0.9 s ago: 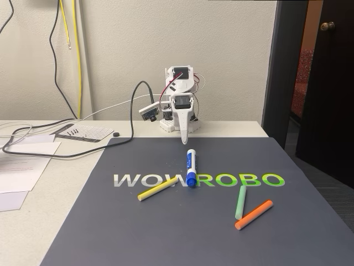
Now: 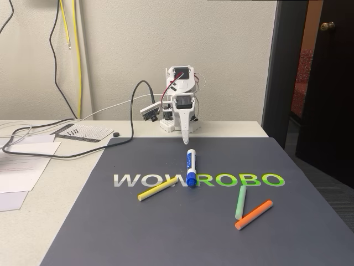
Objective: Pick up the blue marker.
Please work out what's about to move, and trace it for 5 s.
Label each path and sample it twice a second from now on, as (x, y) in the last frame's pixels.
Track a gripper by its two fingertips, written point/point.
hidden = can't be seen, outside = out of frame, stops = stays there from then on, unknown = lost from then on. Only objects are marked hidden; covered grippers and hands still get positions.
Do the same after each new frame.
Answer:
blue marker: (191, 167) (191, 167) (191, 167) (191, 167) (191, 167) (191, 167) (191, 167) (191, 167) (189, 168) (197, 143) (196, 94)
gripper: (186, 144)/(186, 144) (186, 144)/(186, 144) (186, 125)/(186, 125) (182, 127)/(182, 127) (177, 149)/(182, 149) (179, 157)/(190, 157) (185, 166)/(200, 166) (185, 174)/(202, 174) (185, 174)/(191, 174) (195, 154)/(200, 154) (200, 98)/(202, 94)

